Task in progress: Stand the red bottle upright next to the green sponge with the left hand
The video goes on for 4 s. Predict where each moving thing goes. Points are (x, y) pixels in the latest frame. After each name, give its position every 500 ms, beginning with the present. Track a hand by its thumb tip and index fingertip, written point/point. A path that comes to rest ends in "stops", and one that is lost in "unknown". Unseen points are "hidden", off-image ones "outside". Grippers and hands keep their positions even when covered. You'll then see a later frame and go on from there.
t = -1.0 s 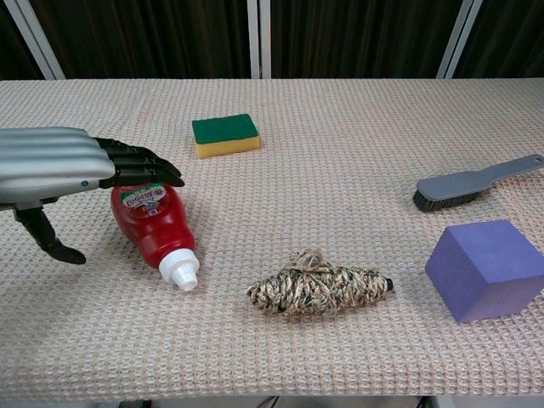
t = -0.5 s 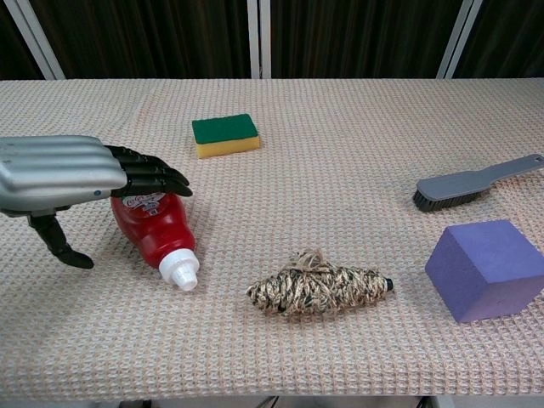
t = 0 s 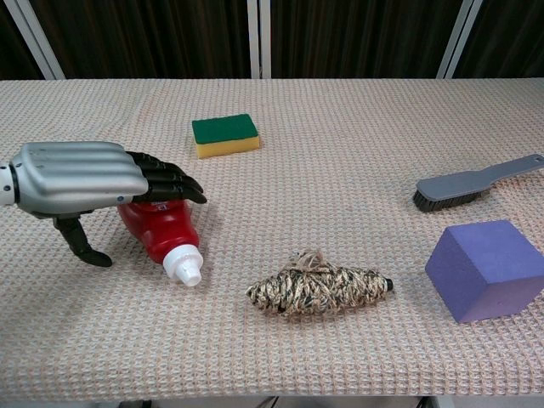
red bottle with white cap: (160, 224) (142, 225) (167, 160) (252, 76) (330, 96) (340, 119) (337, 127) stops
left robot hand: (110, 263)/(205, 201) (124, 249)/(178, 215) (144, 184)/(194, 145) (232, 102)/(278, 56) (318, 113)/(351, 71) (331, 131)/(361, 88) (320, 136)/(364, 84) (243, 111)/(291, 42) (27, 89)/(60, 13)

